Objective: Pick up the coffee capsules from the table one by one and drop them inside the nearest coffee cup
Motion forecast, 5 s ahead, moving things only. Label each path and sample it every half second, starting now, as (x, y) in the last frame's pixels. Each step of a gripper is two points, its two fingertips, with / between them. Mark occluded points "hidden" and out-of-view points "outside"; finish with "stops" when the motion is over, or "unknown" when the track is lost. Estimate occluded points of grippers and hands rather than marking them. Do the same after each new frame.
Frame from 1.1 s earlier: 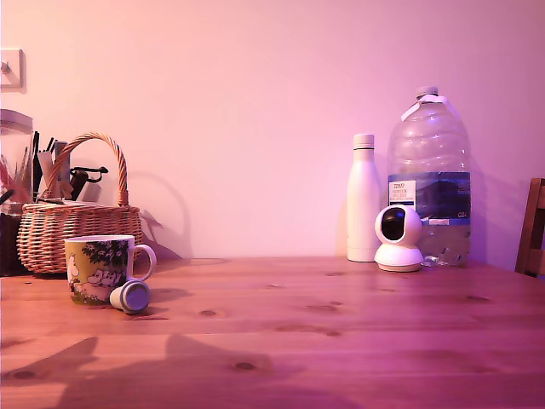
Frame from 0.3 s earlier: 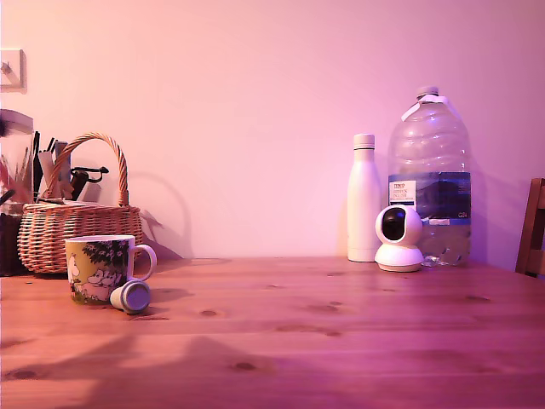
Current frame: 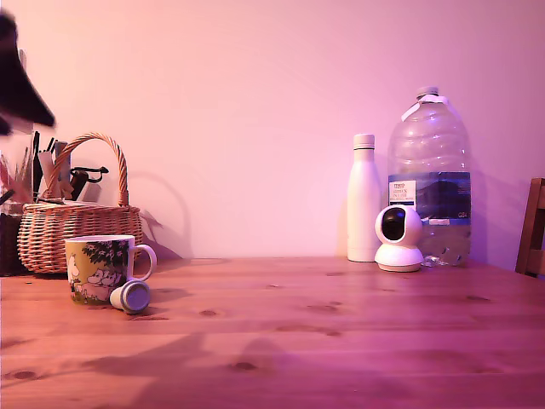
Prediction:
white coffee capsule: (130, 297) (130, 297) (130, 297) (130, 297) (130, 297) (130, 297) (130, 297) (130, 297) (130, 297) (134, 291) (150, 263)
gripper: (7, 128)/(49, 118) (28, 181)/(65, 181) (32, 198)/(79, 196) (87, 217)/(128, 219) (85, 222)/(125, 224) (75, 274)/(113, 278) (74, 284)/(113, 287) (95, 299)/(131, 301) (110, 299)/(144, 300) (118, 301)/(152, 301) (125, 302)/(145, 302)

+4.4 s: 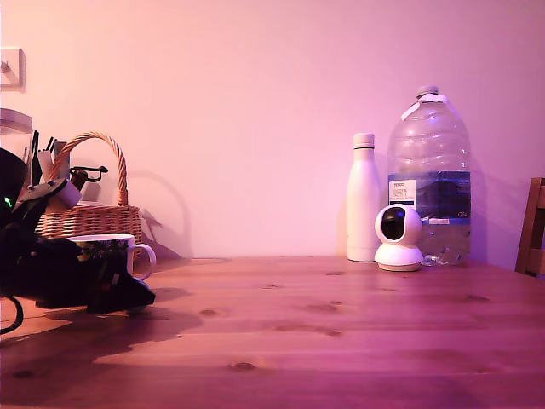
white coffee capsule: (130, 297) (146, 269) (162, 241) (153, 214) (106, 189) (59, 164) (64, 170) (82, 184) (93, 193) hidden hidden
gripper: (119, 299)/(152, 299) (125, 302)/(145, 302) (154, 301)/(172, 298) (154, 207)/(171, 197) (50, 180)/(75, 174) (33, 186)/(60, 180) (64, 194)/(90, 187) (76, 202)/(102, 197) (77, 204)/(102, 200) (70, 205)/(111, 198) (89, 198)/(98, 197)

